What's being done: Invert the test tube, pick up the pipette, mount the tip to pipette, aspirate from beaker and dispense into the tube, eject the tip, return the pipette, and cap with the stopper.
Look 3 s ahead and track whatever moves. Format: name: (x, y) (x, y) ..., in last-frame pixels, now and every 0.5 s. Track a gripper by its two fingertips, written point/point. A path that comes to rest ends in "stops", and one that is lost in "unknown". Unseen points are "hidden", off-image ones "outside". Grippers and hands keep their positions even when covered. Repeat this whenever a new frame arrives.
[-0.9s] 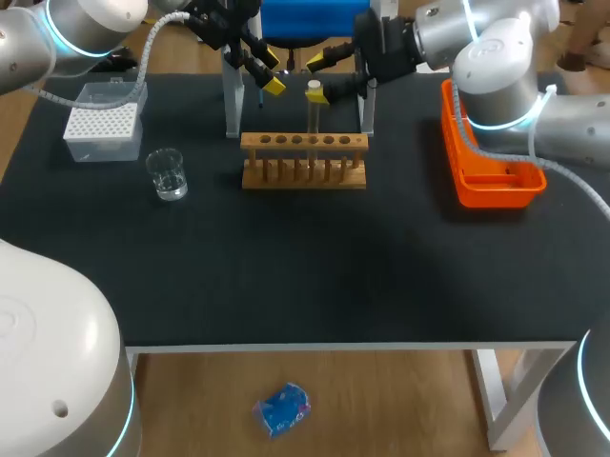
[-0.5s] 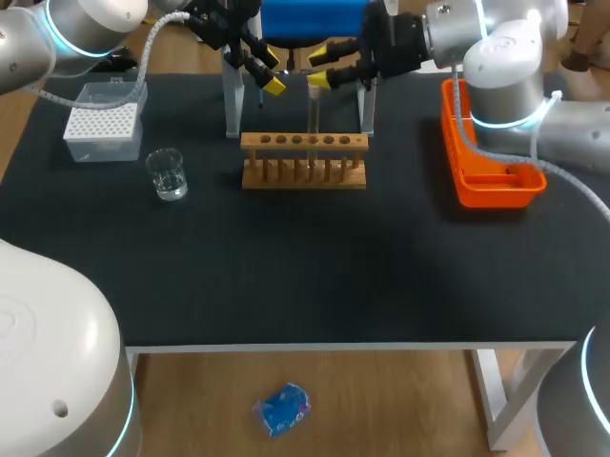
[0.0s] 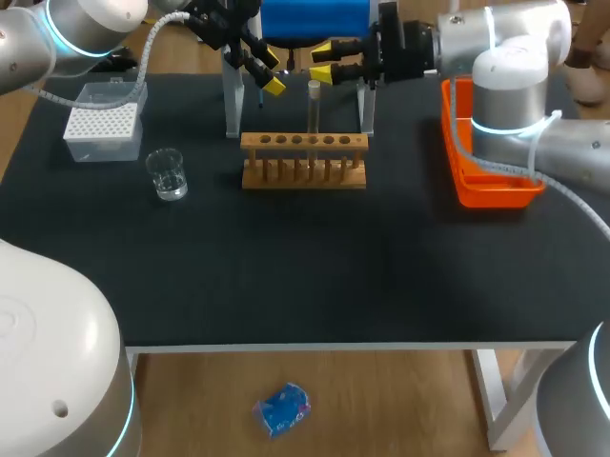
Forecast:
robot's right gripper: (307, 73)/(308, 59) (308, 66)/(308, 63) (306, 68)/(306, 68) (303, 73)/(303, 73) (303, 77)/(303, 77) stops

